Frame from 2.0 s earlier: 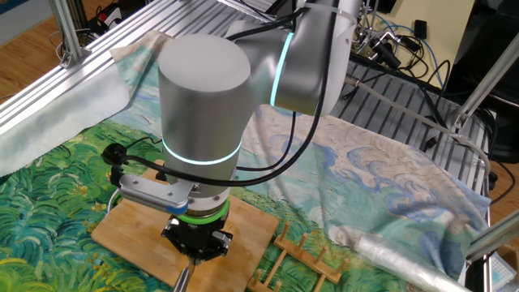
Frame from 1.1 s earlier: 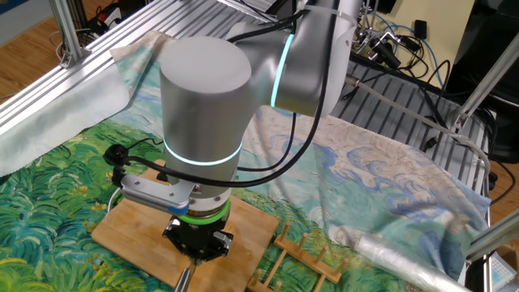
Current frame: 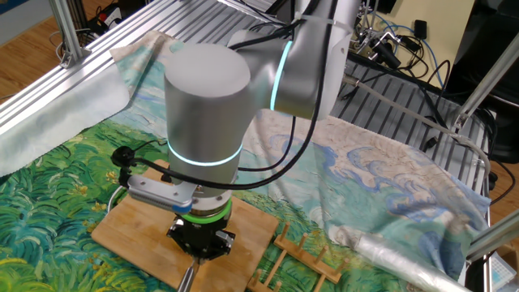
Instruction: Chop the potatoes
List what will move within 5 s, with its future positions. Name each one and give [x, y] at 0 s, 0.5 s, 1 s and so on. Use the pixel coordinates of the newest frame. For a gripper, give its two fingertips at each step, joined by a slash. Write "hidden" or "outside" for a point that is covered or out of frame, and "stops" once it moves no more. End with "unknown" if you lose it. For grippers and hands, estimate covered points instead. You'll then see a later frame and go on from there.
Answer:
steel kitchen knife: [197, 259] [197, 256] [197, 253] [195, 251] [191, 249] [192, 251] [192, 255] [193, 255] [193, 253] [195, 249] [196, 258]

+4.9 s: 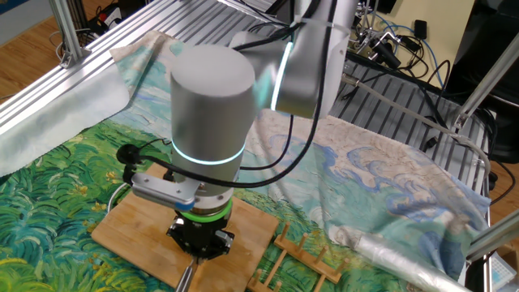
steel kitchen knife: [196, 258] [195, 258] [195, 252] [197, 259] [197, 259] [196, 254] [194, 246] [192, 246] [193, 250] [193, 255] [193, 255]
gripper: [202, 260]/[201, 260] [201, 257]/[200, 257] [201, 253]/[200, 253] [202, 262]/[202, 262] [202, 261]/[202, 261] [202, 252]/[201, 252] [200, 250]/[199, 250] [197, 250]/[197, 250] [198, 255]/[198, 255] stops

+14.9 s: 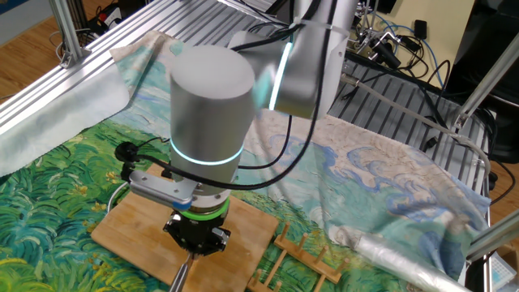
gripper: [197, 255]/[196, 255] [196, 250]/[196, 250] [197, 260]/[196, 259] [198, 257]/[197, 257] [198, 257]/[198, 257] [199, 254]/[198, 254] [196, 262]/[195, 261] [195, 266]/[195, 266] [195, 255]/[195, 255] stops

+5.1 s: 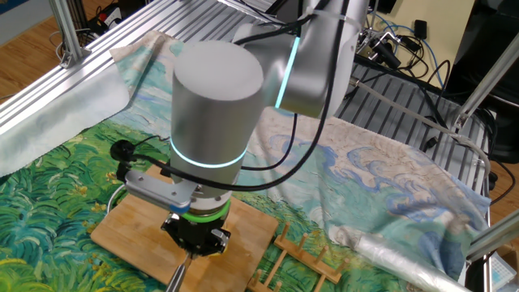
steel kitchen knife: [190, 254] [189, 255] [186, 253] [181, 249] [179, 247] [182, 245] [185, 244] [187, 242] [189, 245] stops

